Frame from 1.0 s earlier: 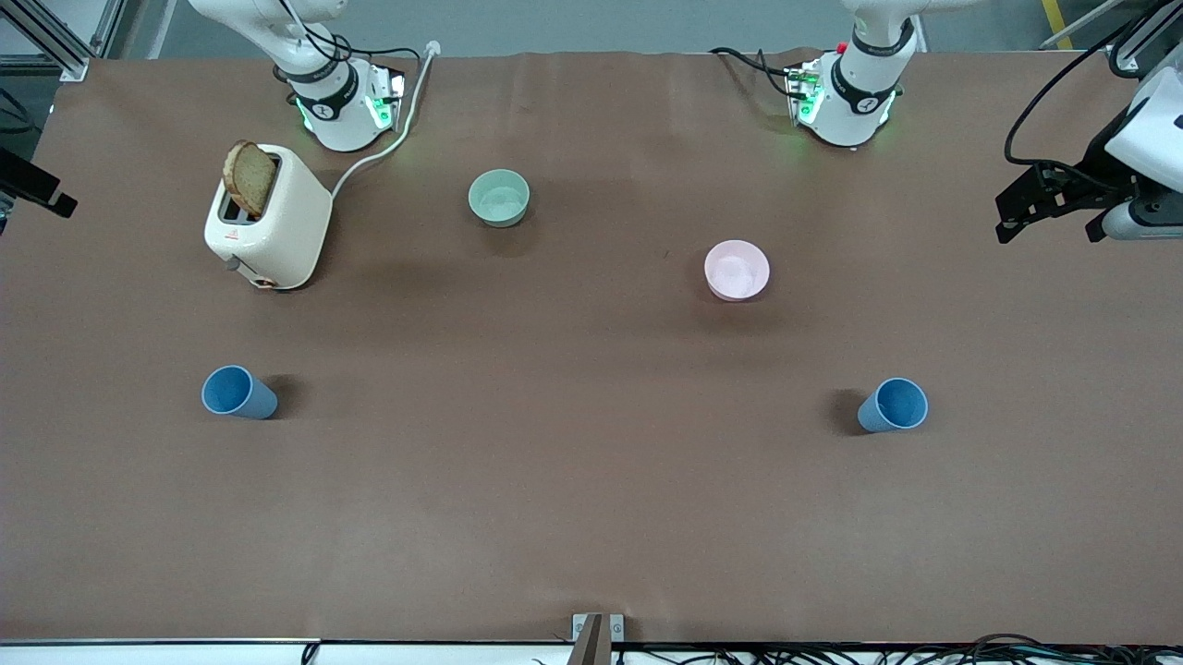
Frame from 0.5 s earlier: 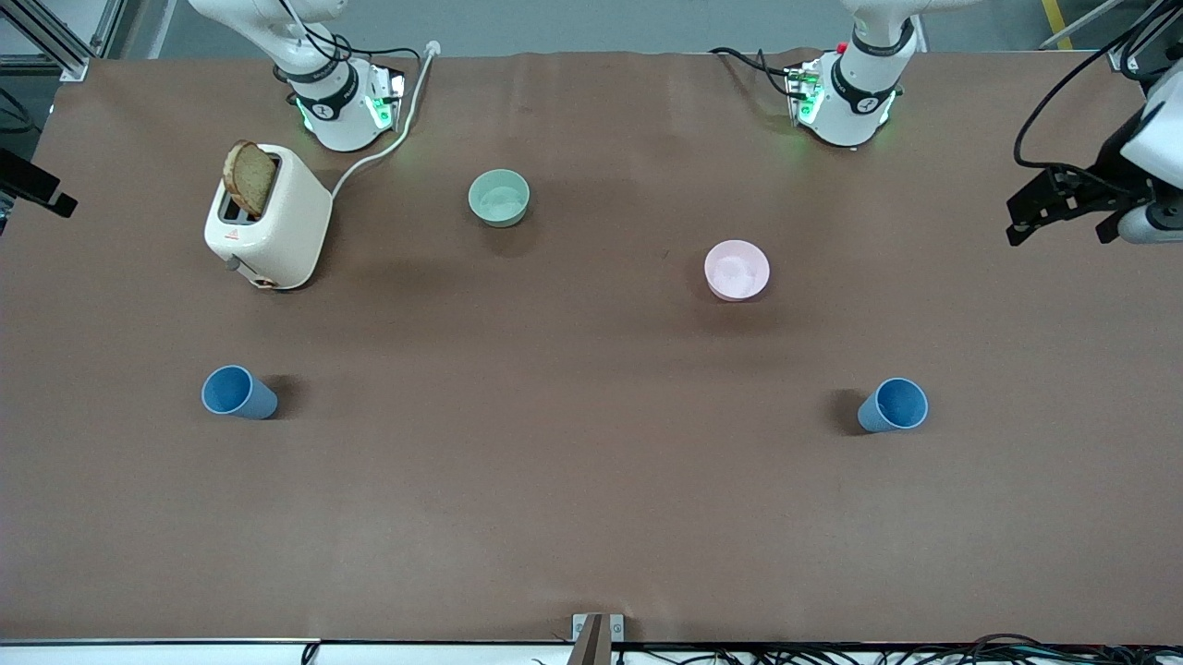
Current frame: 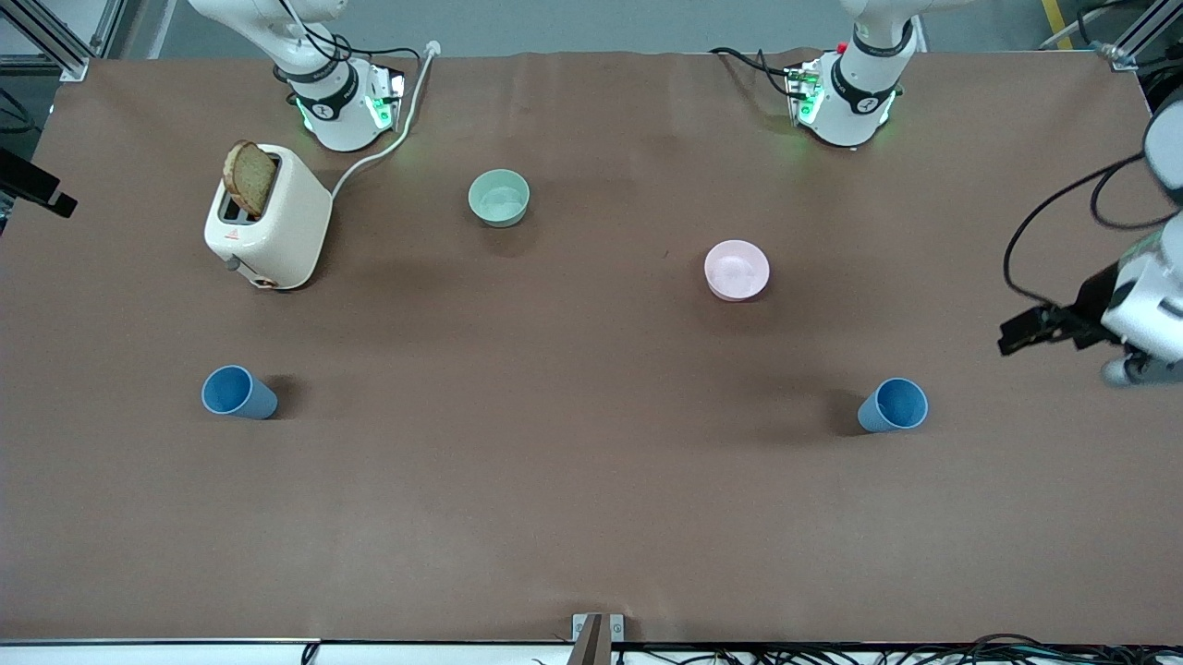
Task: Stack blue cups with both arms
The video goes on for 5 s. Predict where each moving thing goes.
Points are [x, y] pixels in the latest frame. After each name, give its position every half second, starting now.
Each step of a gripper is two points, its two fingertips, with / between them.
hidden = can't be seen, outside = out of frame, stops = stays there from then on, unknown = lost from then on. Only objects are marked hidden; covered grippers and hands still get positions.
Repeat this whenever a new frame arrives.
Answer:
blue cup: [893, 406] [893, 406] [893, 406] [893, 406] [895, 406] [824, 387] [676, 349] [605, 334] [590, 334] stops
blue cup: [238, 393] [238, 393] [238, 393] [238, 393] [238, 393] [238, 393] [235, 392] [241, 365] [262, 310] [375, 266] [497, 269]
robot's left gripper: [1005, 347]/[1072, 341] [938, 393]/[994, 388] [916, 403]/[957, 400] [909, 404]/[935, 403] [924, 407]/[927, 407] [852, 387]/[856, 387] [687, 336]/[690, 336] [612, 328]/[615, 328] [598, 327]/[604, 326] [600, 346]/[644, 339] [748, 349]/[810, 325]
robot's right gripper: outside/[70, 209] [26, 264]/[95, 278] [112, 378]/[169, 385] [171, 388]/[222, 391] [192, 390]/[230, 392] [206, 392]/[230, 393] [219, 395]/[221, 395] [197, 381]/[199, 381] [208, 321]/[211, 321] [353, 253]/[355, 253] [500, 274]/[503, 274]

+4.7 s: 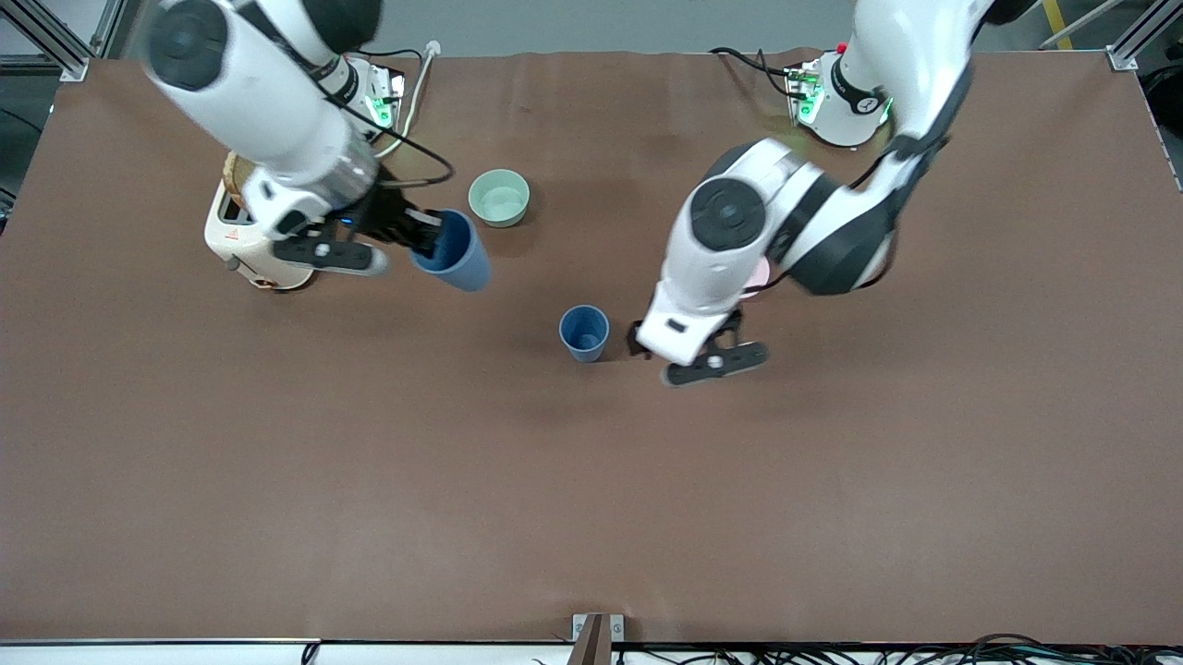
blue cup: [451, 249] [538, 286] [584, 307] [584, 312] [584, 317] [584, 320] stops
robot's left gripper: [650, 352]/[708, 338] [824, 346]/[888, 317] [947, 306]/[1021, 281] [1043, 259]/[1124, 248] [1021, 225]/[1099, 224] [1002, 219]/[1081, 220] [1010, 222]/[1090, 220] [1011, 225]/[1090, 224] stops
robot's right gripper: [431, 251]/[434, 252] [539, 290]/[541, 290] [565, 307]/[567, 308] [562, 310]/[564, 310] [558, 314]/[560, 314] [557, 317]/[559, 318] [558, 316]/[567, 318] [533, 314]/[568, 323] [323, 294]/[377, 328] [77, 213]/[143, 244] outside/[61, 211]

